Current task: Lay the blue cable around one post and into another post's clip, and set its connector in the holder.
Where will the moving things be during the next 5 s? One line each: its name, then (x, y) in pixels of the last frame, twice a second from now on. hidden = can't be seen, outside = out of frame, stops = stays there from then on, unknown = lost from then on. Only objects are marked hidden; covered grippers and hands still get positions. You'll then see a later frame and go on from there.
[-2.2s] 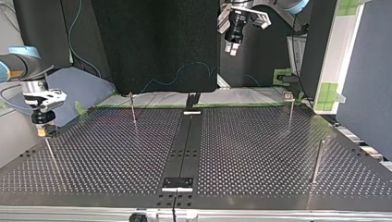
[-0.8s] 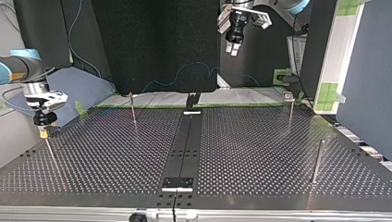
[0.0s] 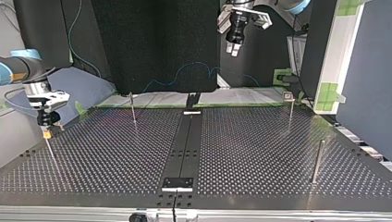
robot's left gripper: (231, 53) (232, 53) (233, 52) (233, 52) (233, 52) (233, 52) (231, 51) (230, 50) (231, 50) (215, 54) (202, 52)
robot's right gripper: (53, 132) (51, 132) (46, 132) (40, 129) (33, 122) (39, 112) (58, 106) (66, 107) (67, 110) (77, 101) (76, 90)

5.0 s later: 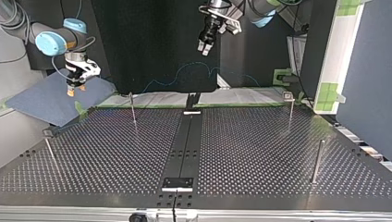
robot's left gripper: (202, 52) (186, 44) (173, 32) (168, 28) (169, 36) (174, 41) (176, 46) (170, 47) (172, 51) (166, 47) (154, 54)
robot's right gripper: (76, 90) (77, 85) (79, 86) (81, 87) (82, 86) (89, 78) (93, 72) (94, 73) (95, 74) (96, 73) (98, 74)

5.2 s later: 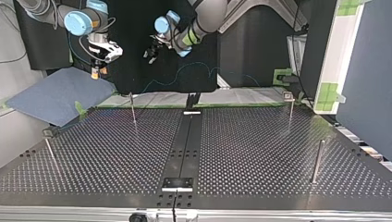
robot's left gripper: (147, 60) (141, 68) (143, 83) (151, 82) (149, 81) (153, 79) (150, 85) (151, 90) (153, 90) (153, 93) (154, 96)

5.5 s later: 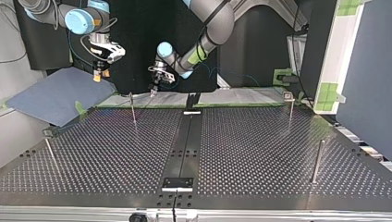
blue cable with connector: (169, 88) (168, 90) (168, 94) (167, 100) (169, 103) (171, 106) (171, 109) (172, 112) (175, 115) (178, 119) (181, 119)
robot's left gripper: (152, 97) (149, 100) (149, 103) (145, 110) (151, 113) (158, 121) (165, 128) (171, 125) (181, 120) (200, 130) (210, 131)

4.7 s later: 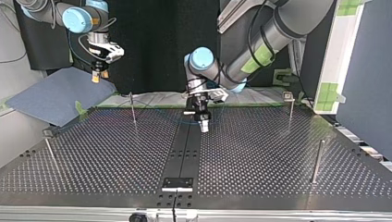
blue cable with connector: (180, 120) (181, 116) (181, 108) (182, 100) (183, 101) (183, 104) (183, 105) (183, 106) (184, 103) (185, 100) (185, 99)
robot's left gripper: (204, 130) (214, 131) (227, 128) (238, 117) (247, 120) (256, 129) (257, 132) (267, 134) (276, 137) (286, 136) (288, 139)
robot's right gripper: (100, 77) (106, 76) (118, 75) (133, 69) (146, 62) (154, 56) stops

